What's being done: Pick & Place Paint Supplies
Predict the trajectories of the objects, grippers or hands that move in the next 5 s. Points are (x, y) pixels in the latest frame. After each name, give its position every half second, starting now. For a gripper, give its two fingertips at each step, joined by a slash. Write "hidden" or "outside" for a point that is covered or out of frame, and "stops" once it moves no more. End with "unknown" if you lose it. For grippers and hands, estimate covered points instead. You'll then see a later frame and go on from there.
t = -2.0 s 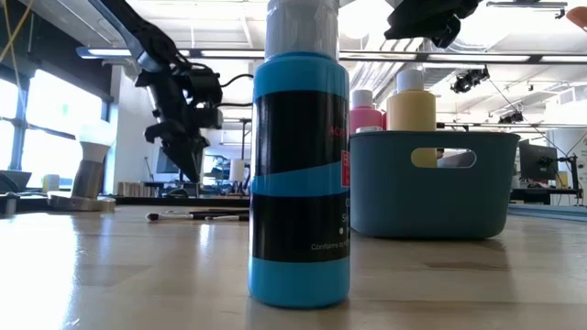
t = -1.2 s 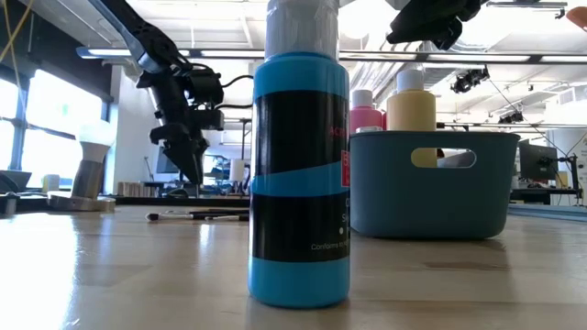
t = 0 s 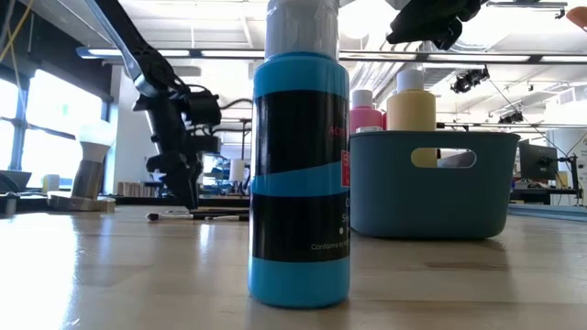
robot's left gripper: (197, 203)/(194, 204) (194, 210)/(191, 210) (188, 212)/(185, 211) (187, 211)/(187, 211) (191, 206)/(191, 206) (200, 186)/(200, 186) (196, 188)/(195, 188) (182, 201)/(179, 199) (193, 204)/(190, 205) (193, 209)/(189, 210) (189, 214)/(186, 215)

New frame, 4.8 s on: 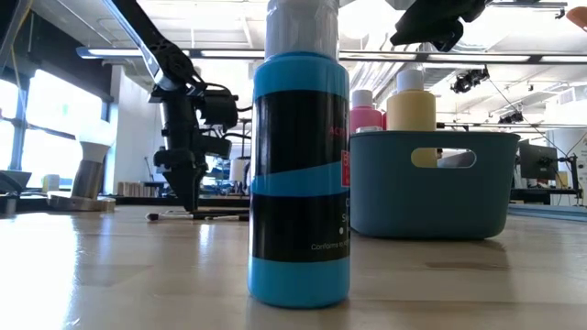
robot's left gripper: (190, 214)/(187, 215) (187, 215)/(187, 215) (190, 205)/(190, 205) (204, 183)/(204, 183) (224, 121)/(224, 121) (240, 78)/(240, 78) (241, 68)/(241, 68) (241, 67)/(241, 67) (241, 64)/(241, 64) (245, 68)/(245, 68) (246, 72)/(246, 66)
robot's right gripper: (396, 29)/(393, 42) (396, 29)/(393, 42) (396, 29)/(393, 42) (395, 30)/(391, 42) (346, 18)/(344, 21) (305, 52)/(311, 39) (304, 66)/(309, 51) (308, 72)/(311, 60) (311, 70)/(311, 68) (312, 70)/(312, 70) (313, 77)/(313, 77)

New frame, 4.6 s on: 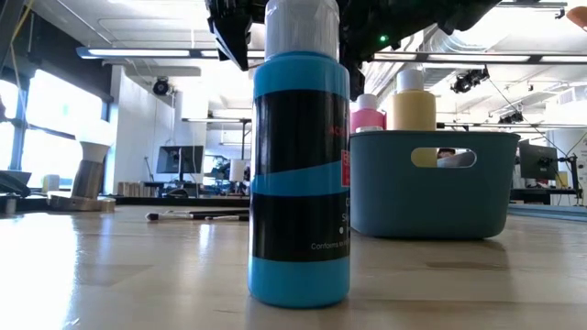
yellow paint bottle: (411, 151) (420, 150) (429, 149) (437, 148) stops
small teal paint bottle: (372, 178) (379, 173) (386, 169) (392, 165) stops
robot's left gripper: (245, 69)/(245, 68) (246, 73)/(245, 65) (231, 82)/(230, 74) (229, 83)/(228, 76) (240, 82)/(240, 75) (242, 82)/(242, 76) (242, 82)/(242, 76) (242, 82)/(243, 76) (256, 85)/(255, 79) (263, 133)/(261, 125) (247, 126)/(244, 119)
robot's right gripper: (312, 70)/(312, 70) (313, 78)/(313, 78) (326, 83)/(326, 83) (330, 52)/(330, 52) (343, 32)/(343, 32) (375, 5)/(375, 5) (411, 0)/(411, 0) outside (426, 14)/(426, 14) outside outside

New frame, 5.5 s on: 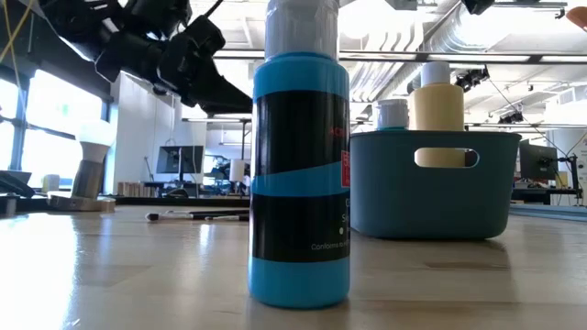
robot's left gripper: (257, 107)/(254, 101) (217, 62)/(212, 53) (200, 68)/(194, 59) (208, 83)/(208, 73) (263, 109)/(266, 101) (272, 114)/(276, 107) (264, 113)/(269, 106) (270, 101)/(273, 91) (280, 70)/(285, 55) (294, 85)/(301, 70) (294, 95)/(300, 84)
robot's right gripper: outside outside outside outside outside outside (408, 15)/(408, 15) outside outside outside (380, 18)/(380, 18)

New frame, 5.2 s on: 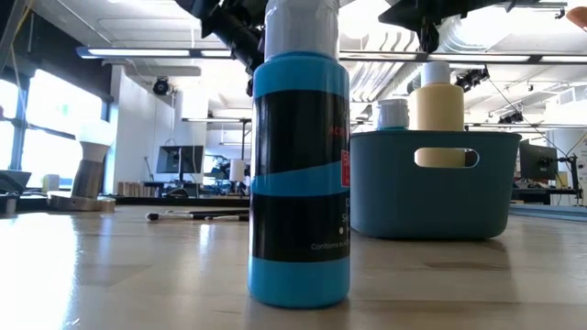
robot's left gripper: (292, 97)/(297, 88) (265, 126)/(269, 118) (208, 139)/(209, 133) (205, 137)/(205, 136) (183, 147)/(183, 147) (169, 165)/(169, 164) (177, 173)/(175, 171) (168, 196)/(166, 195) (174, 208)/(172, 208) stops

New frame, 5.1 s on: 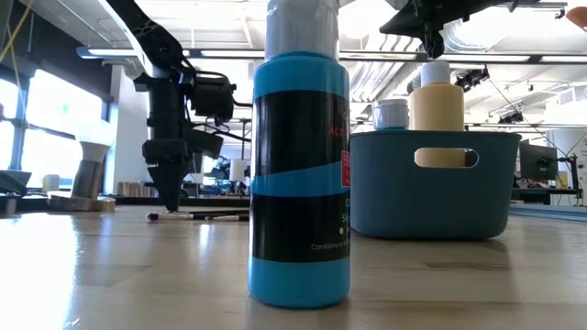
robot's left gripper: (172, 210)/(172, 210) (171, 209)/(171, 209) (200, 185)/(200, 185) (229, 113)/(229, 113) (218, 57)/(218, 57) (213, 54)/(213, 54) (238, 44)/(238, 44) (257, 42)/(257, 42) (264, 41)/(264, 41) stops
robot's right gripper: (381, 29)/(381, 29) (381, 29)/(381, 29) (381, 26)/(381, 26) (379, 16)/(379, 16) outside outside (324, 7)/(324, 7) (328, 25)/(328, 25) (335, 37)/(334, 37) (339, 47)/(337, 40) (332, 48)/(331, 37)

